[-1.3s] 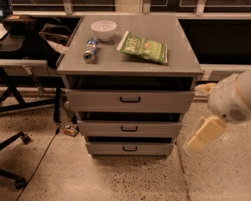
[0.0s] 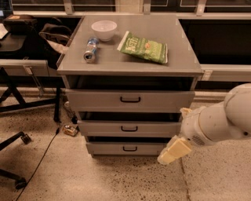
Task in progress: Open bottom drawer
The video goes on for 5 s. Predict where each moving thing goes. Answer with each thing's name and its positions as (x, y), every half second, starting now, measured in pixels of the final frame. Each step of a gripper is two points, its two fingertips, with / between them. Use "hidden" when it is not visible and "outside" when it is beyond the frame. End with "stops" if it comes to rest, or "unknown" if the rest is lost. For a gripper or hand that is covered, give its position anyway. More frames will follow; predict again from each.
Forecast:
robot gripper with yellow fingers: (161, 161)/(181, 110) (155, 160)/(176, 113) (152, 160)/(169, 117) (153, 163)/(166, 121) (152, 169)/(166, 129) (150, 172)/(170, 137) (150, 170)/(173, 140) (150, 171)/(172, 142) (149, 172)/(167, 144) (148, 169)/(162, 145) (149, 164)/(158, 149)

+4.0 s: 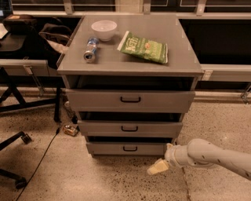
robot gripper with yellow fingers: (149, 172)/(167, 144) (148, 169)/(162, 145) (149, 164)/(158, 149) (151, 159)/(154, 153) (150, 157)/(151, 154) (147, 155)/(148, 153) (146, 152)/(146, 150) (146, 152)/(147, 149) (147, 151)/(148, 148) (148, 148)/(150, 145) (147, 145)/(150, 142)

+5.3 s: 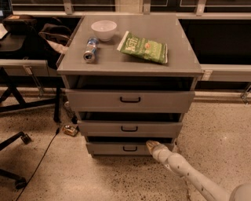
robot gripper with yellow fingers: (147, 143)/(149, 141) (146, 142)/(149, 140) (144, 139)/(146, 137) (143, 138)/(146, 136) (143, 138)/(146, 136) (142, 139)/(145, 137) (142, 139)/(145, 137) (142, 140)/(145, 138) (142, 141)/(145, 139) (144, 143)/(146, 141) (146, 146)/(148, 144)

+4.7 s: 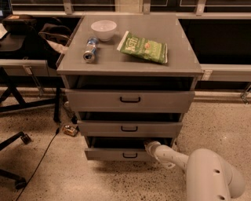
grey drawer with black handle: (130, 150) (130, 151) (130, 153) (130, 154) (130, 155) (130, 157) (130, 158) (130, 160) (130, 162) (130, 165) (130, 166)
robot gripper with yellow fingers: (144, 143)/(146, 141) (147, 147)/(148, 145) (149, 150)/(150, 148) (151, 154)/(152, 152) (151, 155)/(153, 154) (152, 158)/(153, 156) (151, 161)/(152, 159) (150, 165)/(150, 163) (149, 168)/(149, 166) (149, 175)/(150, 173) (149, 177)/(150, 175)

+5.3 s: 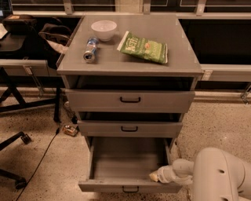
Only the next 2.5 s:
robot gripper with yellow fingers: (149, 176)/(150, 174) (146, 177)/(147, 176) (144, 178)/(145, 177) (143, 179)/(144, 177) (144, 179)/(144, 177) (142, 178)/(143, 176)

